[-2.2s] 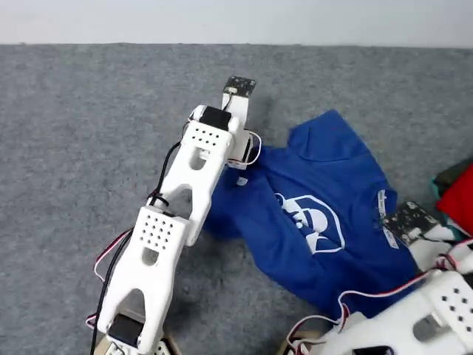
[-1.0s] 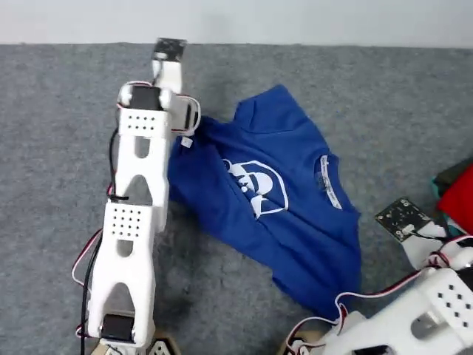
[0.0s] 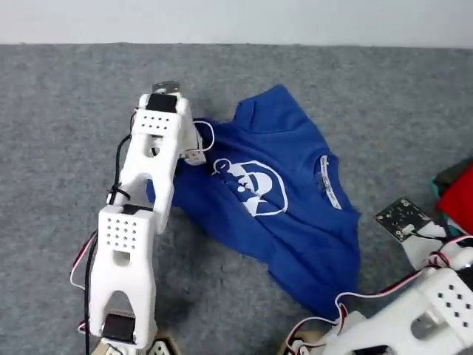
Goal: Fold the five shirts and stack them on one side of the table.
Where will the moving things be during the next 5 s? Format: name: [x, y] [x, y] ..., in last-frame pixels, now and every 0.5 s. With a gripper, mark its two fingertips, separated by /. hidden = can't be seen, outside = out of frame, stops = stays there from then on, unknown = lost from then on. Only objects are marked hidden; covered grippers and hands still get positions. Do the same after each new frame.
blue shirt: [266, 197] [261, 198] [256, 199] [250, 199] [244, 199] [239, 199] [242, 196] [246, 192] [246, 192] [243, 189] [235, 178]
left gripper: [188, 176]/[183, 174] [185, 182]/[179, 180] [183, 188]/[176, 186] [180, 178]/[169, 177] [176, 159]/[160, 160] [173, 152]/[151, 155] [180, 181]/[151, 185] [183, 181]/[164, 182] [180, 169]/[168, 170] [186, 167]/[163, 167] [174, 154]/[163, 153]
right gripper: [405, 300]/[412, 291] [378, 299]/[386, 288] [351, 297]/[359, 284] [336, 298]/[344, 285] [329, 301]/[336, 289] [324, 300]/[329, 289] [334, 282]/[338, 276] [350, 271]/[353, 264] [350, 271]/[353, 264] [350, 269]/[353, 262] [351, 261]/[354, 254]

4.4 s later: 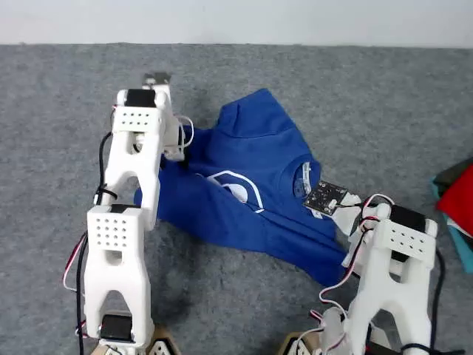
blue shirt: [245, 192] [236, 180] [232, 183] [230, 188] [228, 188] stops
left gripper: [188, 169]/[163, 170] [177, 156]/[163, 156] [168, 158]/[159, 158] [160, 149]/[144, 151] [145, 155]/[124, 158] [148, 168]/[123, 170] [153, 176]/[126, 178] [155, 177]/[132, 179] [157, 179]/[138, 181] stops
right gripper: [350, 271]/[353, 264] [351, 263]/[354, 256] [338, 261]/[341, 254] [322, 281]/[325, 263] [312, 280]/[314, 262] [315, 255]/[317, 243] [320, 240]/[322, 230] [323, 247]/[324, 231] [326, 253]/[326, 233] [312, 265]/[312, 239] [305, 259]/[306, 239]

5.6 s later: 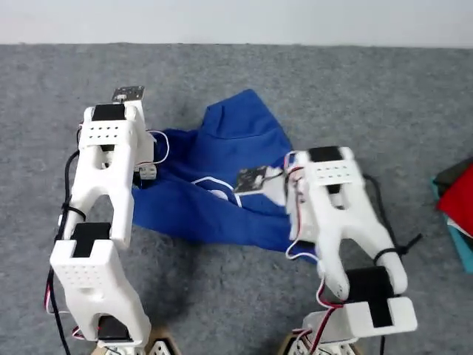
blue shirt: [228, 184] [223, 181] [222, 181] [222, 179] [219, 170] [211, 166] [211, 166] [211, 166] [217, 168] [237, 182] [256, 198]
left gripper: [149, 187]/[141, 189] [143, 196]/[119, 200] [129, 198]/[103, 203] [129, 198]/[103, 203] [129, 198]/[103, 203] [129, 203]/[103, 209] [129, 203]/[103, 209] [129, 203]/[103, 209] [129, 203]/[103, 209] [144, 193]/[119, 197] [163, 180]/[139, 182]
right gripper: [303, 243]/[305, 232] [294, 237]/[296, 230] [294, 231]/[296, 224] [296, 191]/[298, 183] [277, 141]/[280, 135] [255, 127]/[260, 119] [257, 155]/[263, 142] [272, 199]/[275, 182] [277, 200]/[279, 193] [304, 215]/[307, 208] [330, 228]/[334, 220]

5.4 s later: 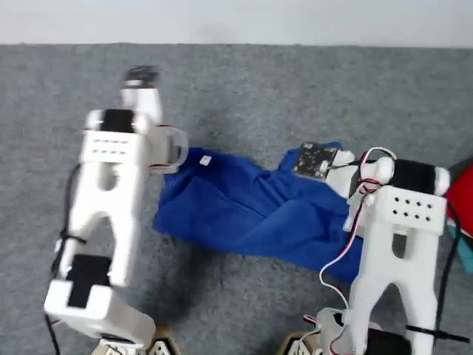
blue shirt: [271, 210] [271, 210] [271, 210] [271, 210] [270, 209] [267, 206] [265, 201] [263, 203] stops
left gripper: [177, 170]/[155, 170] [205, 180]/[180, 177] [205, 176]/[183, 172] [207, 199]/[187, 193] [204, 204]/[188, 198] [196, 184]/[188, 181] [191, 162]/[182, 160] [173, 151]/[159, 150] [162, 145]/[144, 145] [177, 158]/[156, 158] [173, 154]/[163, 153]

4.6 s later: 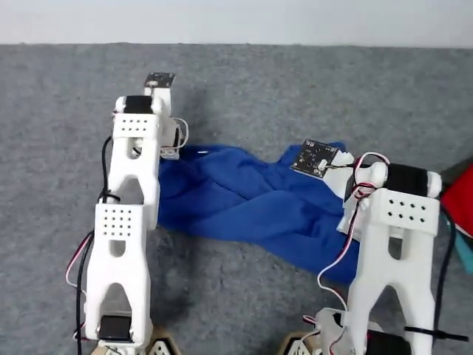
blue shirt: [261, 204] [259, 203] [252, 198] [248, 196] stops
left gripper: [180, 161]/[159, 160] [171, 152]/[164, 152] [170, 133]/[163, 132] [166, 131]/[156, 129] [169, 144]/[154, 142] [175, 177]/[157, 172] [177, 180]/[165, 176] [175, 152]/[159, 150] [174, 154]/[153, 152] [186, 172]/[166, 169] [176, 159]/[169, 156]
right gripper: [346, 237]/[350, 230] [346, 237]/[350, 230] [346, 245]/[352, 229] [346, 245]/[352, 229] [343, 244]/[349, 227] [335, 240]/[341, 224] stops

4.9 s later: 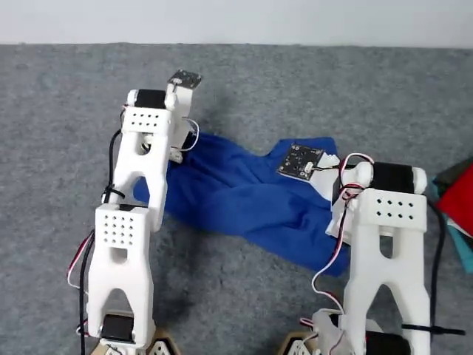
left gripper: [177, 164]/[169, 161] [176, 136]/[169, 134] [167, 132]/[158, 131] [158, 152]/[144, 151] [150, 172]/[130, 171] [143, 188]/[119, 187] [143, 188]/[118, 187] [144, 200]/[120, 197] [144, 208]/[121, 205] stops
right gripper: [335, 241]/[341, 225] [335, 241]/[341, 225] [335, 243]/[341, 226] [323, 222]/[329, 207] [311, 202]/[318, 188] [301, 185]/[308, 172] [299, 178]/[306, 165] [300, 175]/[305, 166] [303, 170]/[307, 163] [307, 162]/[310, 156] [309, 158]/[313, 151]

